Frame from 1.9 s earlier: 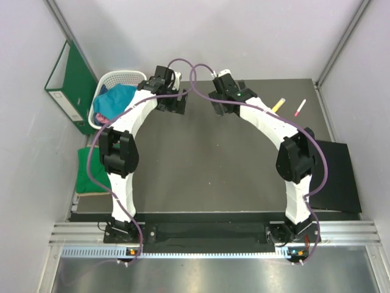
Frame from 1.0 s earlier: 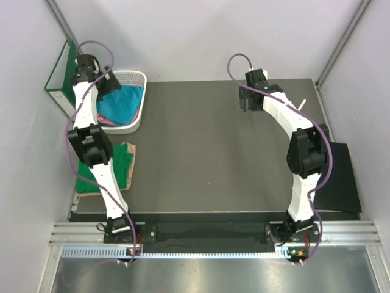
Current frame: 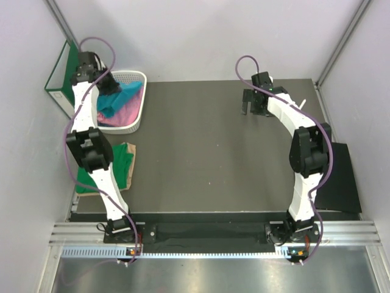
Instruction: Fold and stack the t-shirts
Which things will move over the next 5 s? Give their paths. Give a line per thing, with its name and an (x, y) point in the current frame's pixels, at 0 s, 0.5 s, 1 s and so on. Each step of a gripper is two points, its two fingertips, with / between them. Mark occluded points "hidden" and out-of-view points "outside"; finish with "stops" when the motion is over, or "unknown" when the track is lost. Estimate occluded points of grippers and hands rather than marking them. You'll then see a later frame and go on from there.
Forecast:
teal t-shirt: (117, 98) (165, 98) (217, 125) (217, 128) (216, 129) (216, 129) (214, 128) (195, 122) (185, 111) (198, 128) (203, 135)
robot's left gripper: (122, 89)/(122, 89) (183, 77)/(183, 77) (193, 106)/(193, 106) (177, 138)/(194, 133) (175, 136)/(192, 132) (174, 136)/(191, 132) (174, 131)/(191, 127) (176, 119)/(176, 119) (197, 70)/(197, 70) (219, 140)/(235, 140) (165, 115)/(182, 109)
robot's right gripper: (247, 113)/(267, 115) (251, 112)/(270, 116) (250, 107)/(268, 112) (266, 99)/(266, 99) (273, 112)/(273, 112) (288, 116)/(288, 116) (277, 107)/(279, 108) (264, 116)/(271, 119) (257, 116)/(268, 120) (260, 117)/(279, 122) (212, 129)/(228, 123)

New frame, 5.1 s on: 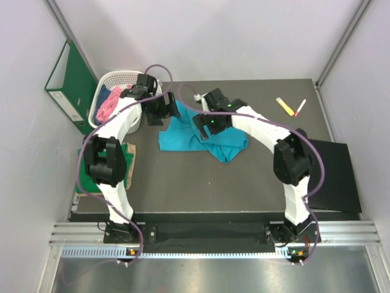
teal t-shirt: (202, 134) (202, 134) (202, 132) (202, 132) (202, 132) (206, 129) (209, 129) (210, 129) (209, 129) (206, 131) (204, 142)
robot's left gripper: (164, 124)/(181, 118) (159, 130)/(176, 123) (154, 131)/(170, 124) (154, 133)/(171, 126) (154, 137)/(171, 130) (154, 138)/(171, 132) (162, 136)/(178, 130) (169, 141)/(179, 138) (173, 142)/(173, 142) (167, 145)/(167, 145) (165, 178)/(165, 178)
robot's right gripper: (204, 138)/(219, 129) (204, 147)/(218, 137) (210, 139)/(213, 137) (206, 140)/(214, 135) (206, 135)/(207, 134) (229, 118)/(229, 118) (255, 108)/(273, 108) (234, 117)/(251, 116) (231, 126)/(243, 125) (242, 128)/(242, 128) (245, 104)/(245, 104)

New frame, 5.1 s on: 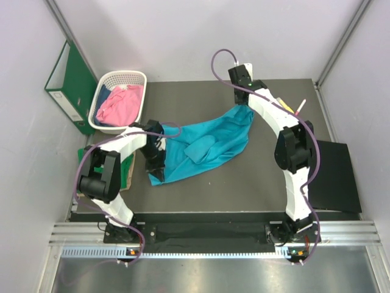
robot's left gripper: (163, 181)/(163, 181) (154, 142)/(173, 138) (156, 129)/(173, 125) (152, 121)/(168, 116) (163, 117)/(163, 117) (161, 117)/(161, 117) (159, 119)/(159, 119) (159, 130)/(159, 130) (162, 136)/(162, 136) stops
robot's right gripper: (246, 101)/(246, 101) (247, 89)/(250, 89) (235, 99)/(253, 99) (239, 110)/(257, 110) (251, 112)/(267, 117) (243, 112)/(256, 120) (245, 106)/(259, 115) (234, 81)/(248, 91) (245, 95)/(258, 104) (242, 104)/(250, 110) (242, 111)/(242, 111)

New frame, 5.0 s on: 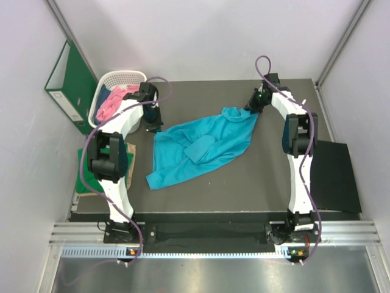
teal t-shirt: (202, 145) (201, 147) (199, 153) (201, 154) (201, 152) (209, 125) (220, 126) (216, 155) (207, 152) (205, 136) (207, 106)
robot's left gripper: (161, 133)/(161, 133) (160, 135)/(160, 135) (160, 138)/(160, 138) (160, 142)/(160, 142) (160, 135)/(160, 135) (149, 91)/(149, 91) (119, 90)/(119, 90) (129, 82)/(129, 82) (158, 126)/(158, 126) (156, 92)/(156, 92) (135, 63)/(135, 63)
robot's right gripper: (242, 111)/(242, 111) (250, 93)/(250, 93) (247, 153)/(253, 156) (246, 153)/(253, 156) (252, 145)/(252, 145) (279, 94)/(279, 94) (351, 106)/(351, 106) (331, 90)/(331, 90) (259, 99)/(259, 99) (251, 78)/(251, 78) (287, 45)/(287, 45)

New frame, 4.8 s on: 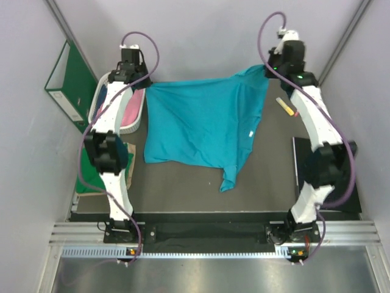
teal t-shirt: (206, 121) (210, 72) (214, 104) (204, 149) stops
robot's left gripper: (148, 84)/(148, 84) (118, 49)/(118, 49) (121, 49)/(121, 49) (159, 113)/(159, 113) (159, 107)/(159, 107) (158, 106)/(158, 106) (158, 106)/(158, 106) (146, 103)/(163, 99) (140, 84)/(158, 77) (141, 93)/(159, 87) (145, 126)/(163, 122)
robot's right gripper: (266, 67)/(266, 67) (338, 46)/(338, 46) (329, 40)/(329, 40) (246, 95)/(246, 95) (244, 95)/(244, 95) (245, 100)/(245, 100) (247, 97)/(247, 97) (245, 88)/(264, 90) (288, 46)/(297, 54) (276, 72)/(288, 82) (263, 108)/(281, 114)

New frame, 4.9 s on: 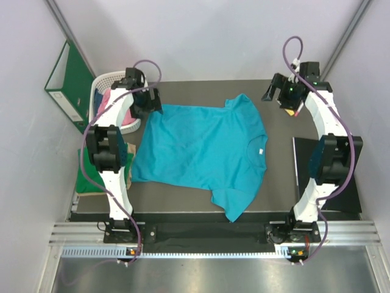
teal t-shirt: (204, 150) (204, 150) (204, 150) (205, 150) (207, 147) (212, 143) stops
robot's left gripper: (145, 118)/(162, 114) (145, 143)/(163, 141) (143, 142)/(162, 140) (142, 140)/(161, 138) (142, 137)/(161, 135) (142, 136)/(161, 133) (145, 153)/(164, 150) (140, 168)/(159, 163) (139, 179)/(158, 174) (153, 180)/(153, 180) (152, 176)/(152, 176)
robot's right gripper: (263, 100)/(280, 107) (263, 131)/(281, 136) (257, 145)/(269, 147) (261, 145)/(261, 145) (266, 135)/(266, 135) (266, 127)/(274, 128) (261, 132)/(281, 135) (261, 167)/(281, 173) (256, 187)/(275, 194) (252, 198)/(259, 200) (255, 199)/(255, 199)

